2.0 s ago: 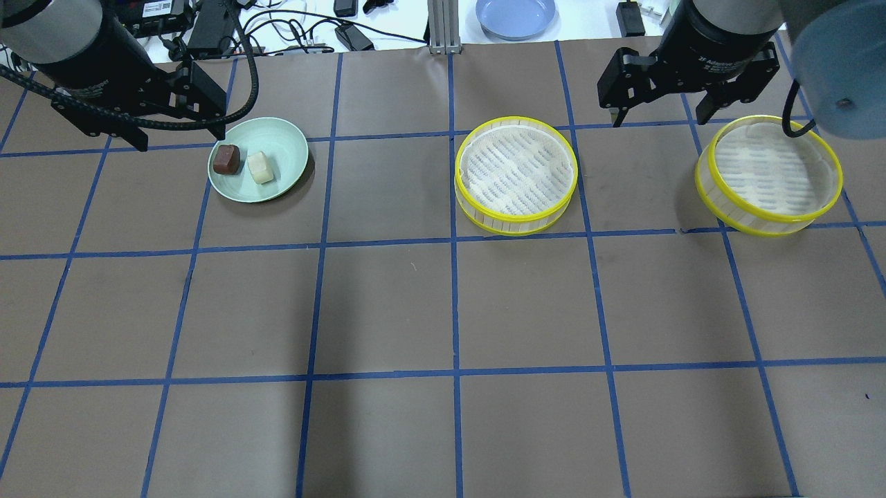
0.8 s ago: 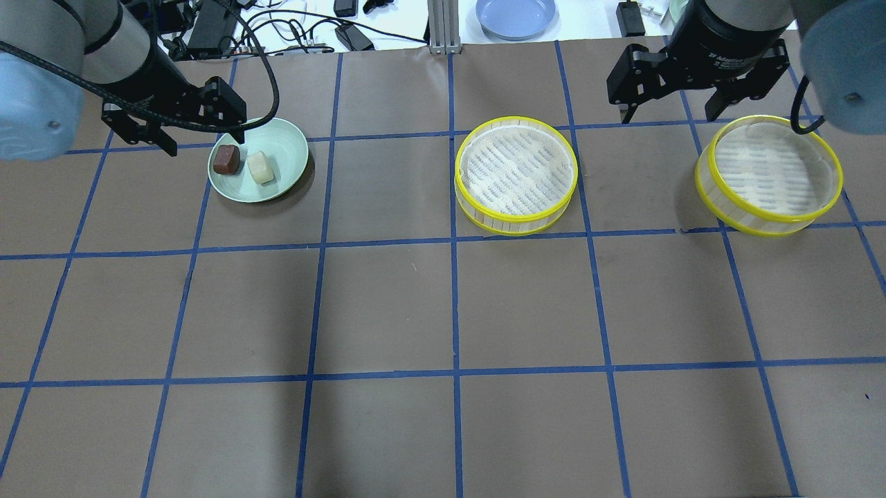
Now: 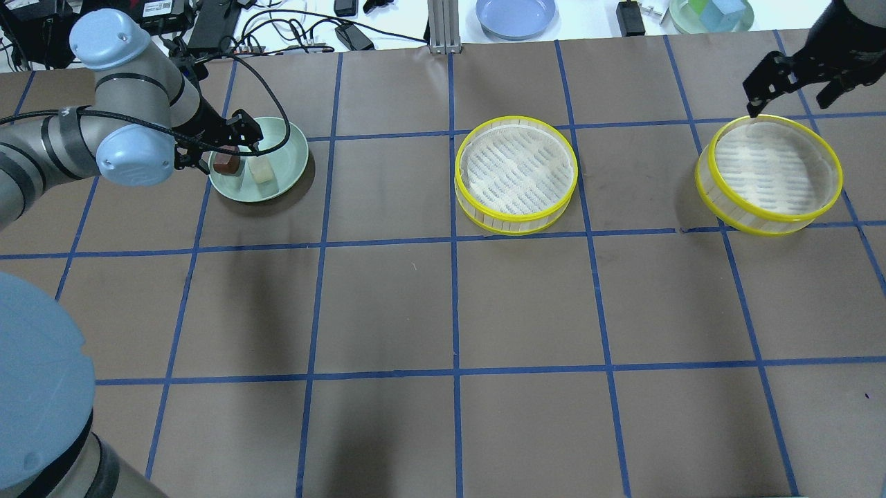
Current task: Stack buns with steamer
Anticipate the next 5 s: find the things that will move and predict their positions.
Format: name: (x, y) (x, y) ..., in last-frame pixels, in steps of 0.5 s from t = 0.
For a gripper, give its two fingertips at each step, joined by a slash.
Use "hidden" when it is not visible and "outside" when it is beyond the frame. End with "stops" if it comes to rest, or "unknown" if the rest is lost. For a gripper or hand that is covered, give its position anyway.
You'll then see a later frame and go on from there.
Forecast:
white bun: (260, 167) (260, 167) (260, 170) (259, 159) hidden (439, 131) (465, 156) (478, 172) stops
yellow-rimmed steamer tray: (768, 176) (768, 176) (768, 176) (768, 176) (769, 177) (771, 177) (771, 165) (753, 152) (727, 142) (722, 142) (694, 137)
robot's left gripper: (207, 168)/(253, 151) (230, 172)/(268, 147) (243, 184)/(275, 161) (262, 154)/(268, 149) (353, 117)/(358, 113) (443, 130)/(447, 127) (475, 160)/(478, 158) (469, 173)/(494, 160) (463, 173)/(503, 149) (466, 163)/(508, 138) (445, 147)/(488, 126)
robot's right gripper: (753, 112)/(818, 105) (813, 128)/(864, 120) (814, 143)/(861, 134) (808, 160)/(845, 153) (819, 170)/(826, 169) (827, 165)/(831, 164) (834, 155)/(838, 154) (817, 137)/(822, 136) (786, 130)/(791, 130) (783, 131)/(788, 130) (773, 125)/(778, 125)

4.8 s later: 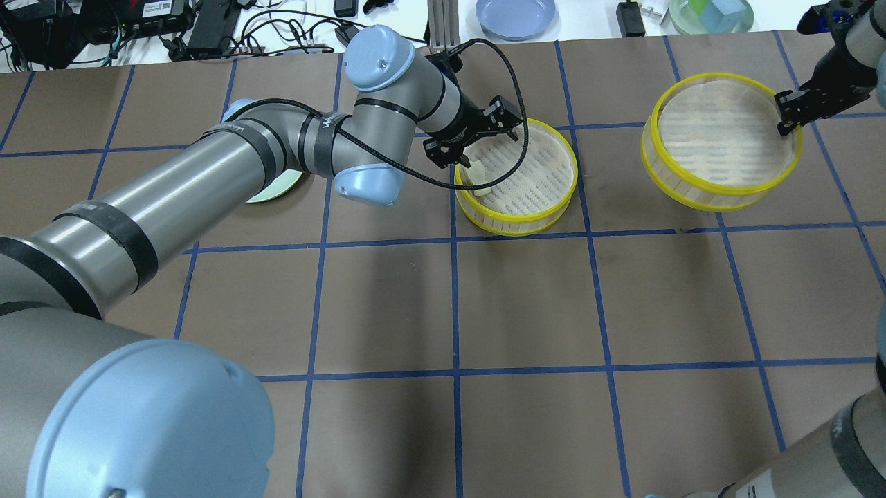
brown bun: hidden hidden (227, 159) (227, 159) (227, 159) (227, 159) (229, 158) (245, 146) (272, 124) (315, 106) (406, 104)
yellow-rimmed steamer tray: (721, 141) (649, 131) (577, 122) (531, 138) (525, 149) (520, 154) stops
robot's left gripper: (465, 158)/(508, 133) (359, 127)/(404, 111) (234, 123)/(280, 119) (188, 141)/(234, 144) (191, 143)/(236, 144) (209, 153)/(251, 148) (221, 156)/(244, 153) (229, 143)/(238, 142) (258, 118)/(265, 115) (307, 96)/(313, 92) (404, 93)/(409, 87)
robot's right gripper: (782, 130)/(787, 129) (736, 118)/(741, 118) (645, 117)/(650, 117) (592, 140)/(597, 141) (587, 155)/(591, 155) (582, 160)/(586, 160) (578, 160)/(582, 161) (579, 157)/(583, 158) (579, 156)/(584, 156) (572, 154)/(593, 156) (579, 129)/(636, 132)

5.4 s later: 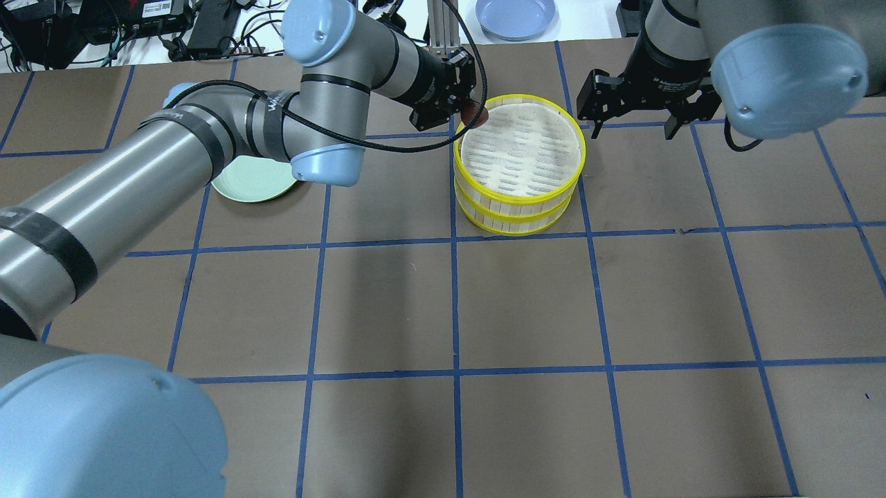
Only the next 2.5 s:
brown bun: (473, 113) (502, 156) (551, 166) stops
robot's left gripper: (466, 107)/(471, 100) (477, 142)/(502, 112) (473, 132)/(510, 91) (383, 110)/(427, 83) (246, 108)/(301, 100) (155, 131)/(218, 126)
robot's right gripper: (596, 132)/(664, 134) (598, 126)/(674, 125) (603, 130)/(680, 128) (603, 130)/(681, 128) (605, 133)/(682, 131) (612, 134)/(688, 129)

